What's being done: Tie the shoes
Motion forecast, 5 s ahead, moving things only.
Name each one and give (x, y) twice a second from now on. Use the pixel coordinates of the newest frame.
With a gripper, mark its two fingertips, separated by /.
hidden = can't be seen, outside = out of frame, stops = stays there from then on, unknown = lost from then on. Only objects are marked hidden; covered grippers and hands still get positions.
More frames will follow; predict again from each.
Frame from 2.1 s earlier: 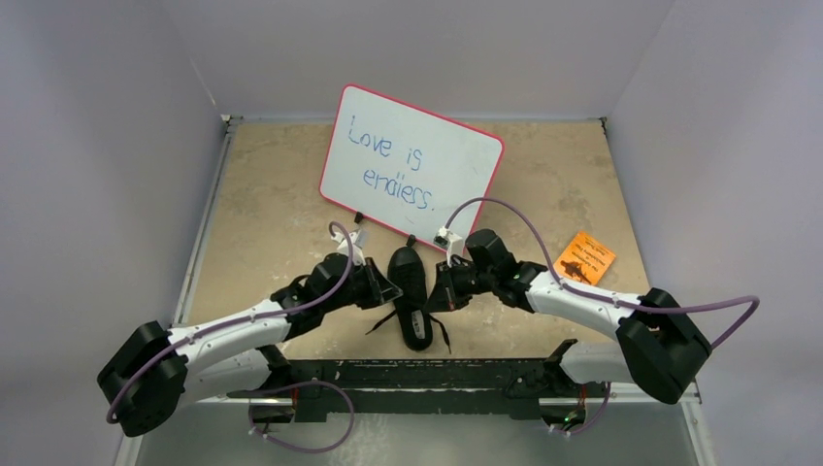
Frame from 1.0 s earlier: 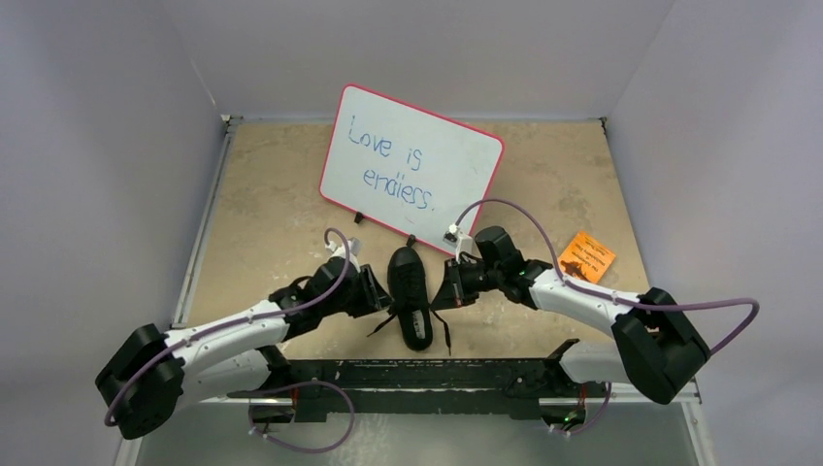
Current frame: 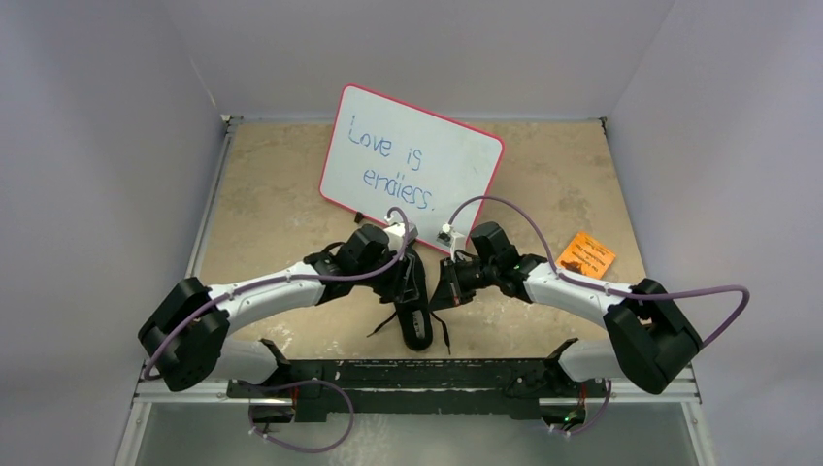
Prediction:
robot's right gripper: (428, 308)/(428, 308) (427, 308)/(427, 308) (414, 307)/(414, 307) (414, 299)/(414, 299) (412, 299)/(412, 299) (413, 301)/(413, 301) (414, 304)/(414, 304) (415, 304)/(415, 304) (415, 304)/(415, 304) (415, 299)/(422, 299) (412, 287)/(421, 286)

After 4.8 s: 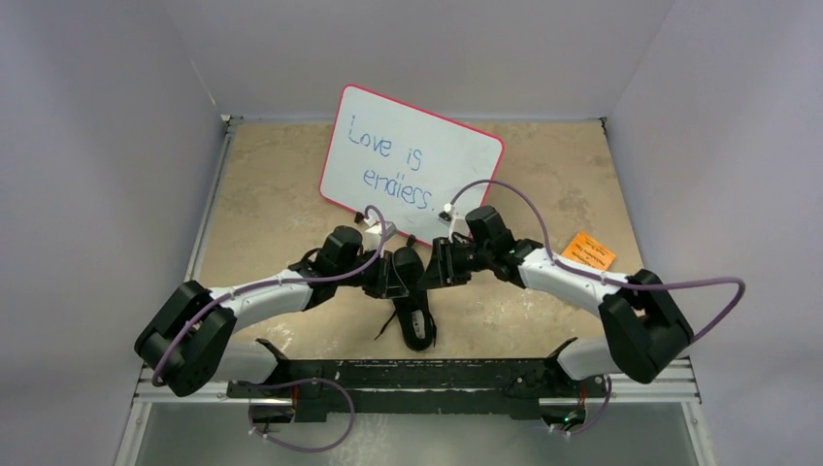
robot's right gripper: (418, 287)/(427, 286) (415, 291)/(415, 291) (412, 287)/(412, 287) (406, 294)/(407, 294) (430, 279)/(438, 279) (434, 277)/(438, 274) (423, 289)/(425, 286) (417, 296)/(419, 292) (418, 295)/(418, 295) stops

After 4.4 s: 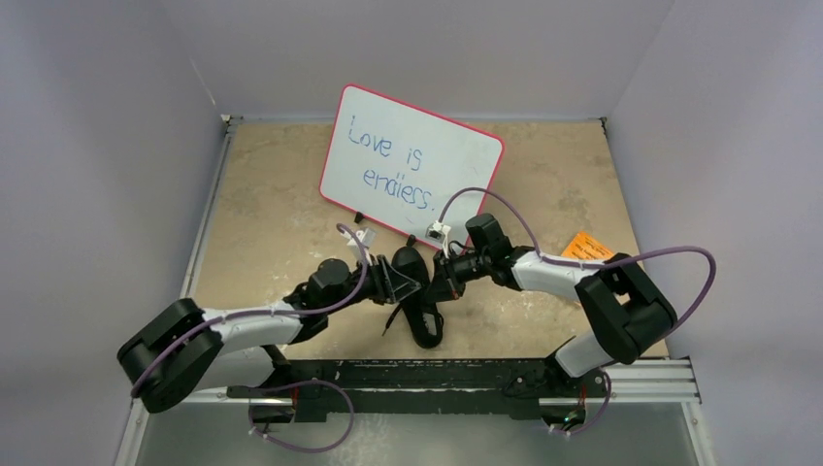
robot's left gripper: (411, 282)/(419, 284) (399, 287)/(410, 287) (408, 289)/(411, 289) (406, 289)/(407, 289) (395, 295)/(396, 295) (397, 307)/(398, 307) (397, 309)/(398, 309) (385, 306)/(398, 303) (388, 299)/(404, 296) (399, 307)/(411, 305) (401, 307)/(402, 307)
robot's right gripper: (422, 301)/(422, 301) (422, 299)/(422, 299) (424, 299)/(424, 299) (429, 285)/(429, 285) (436, 282)/(436, 282) (448, 284)/(448, 284) (449, 282)/(449, 282) (452, 277)/(459, 277) (460, 276)/(473, 274) stops

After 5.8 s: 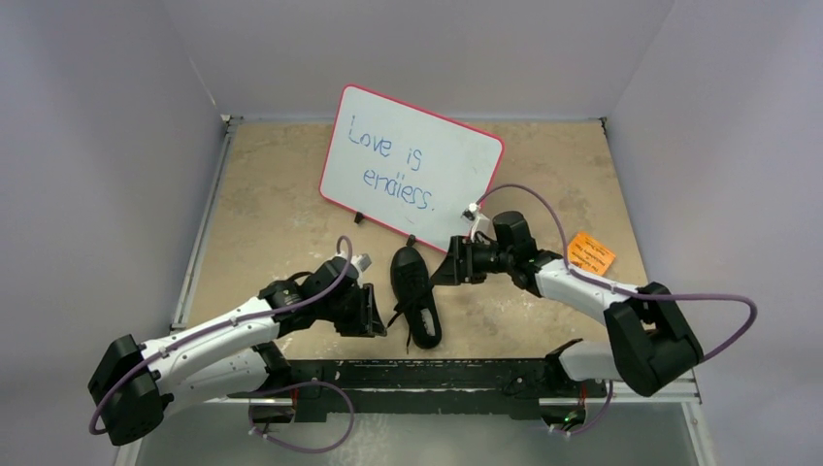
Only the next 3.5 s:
robot's left gripper: (376, 333)/(385, 332) (389, 295)/(406, 290) (395, 308)/(407, 301) (403, 303)/(410, 298) (401, 307)/(401, 307) (395, 313)/(395, 313) (374, 303)/(394, 296) (304, 164)/(331, 155)
robot's right gripper: (429, 280)/(445, 279) (424, 285)/(436, 286) (424, 284)/(432, 284) (426, 287)/(430, 287) (435, 290)/(435, 290) (442, 289)/(442, 289) (441, 272)/(466, 266) (519, 178)/(564, 175)

